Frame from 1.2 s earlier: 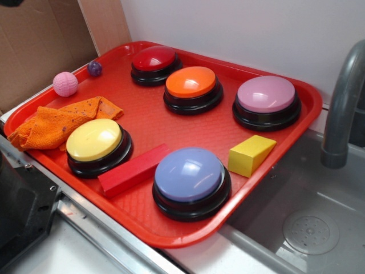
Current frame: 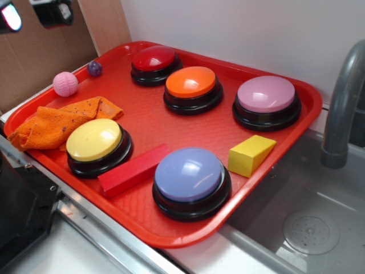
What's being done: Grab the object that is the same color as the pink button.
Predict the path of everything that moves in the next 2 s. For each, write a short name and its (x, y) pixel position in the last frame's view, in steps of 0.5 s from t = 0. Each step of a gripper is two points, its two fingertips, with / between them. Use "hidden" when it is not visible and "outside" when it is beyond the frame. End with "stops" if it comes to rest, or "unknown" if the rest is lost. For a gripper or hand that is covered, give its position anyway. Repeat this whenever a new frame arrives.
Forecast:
robot's right gripper: (16, 34)/(59, 29) (23, 63)/(66, 53) (34, 85)/(71, 73) (44, 88)/(78, 76) (53, 88)/(74, 79)

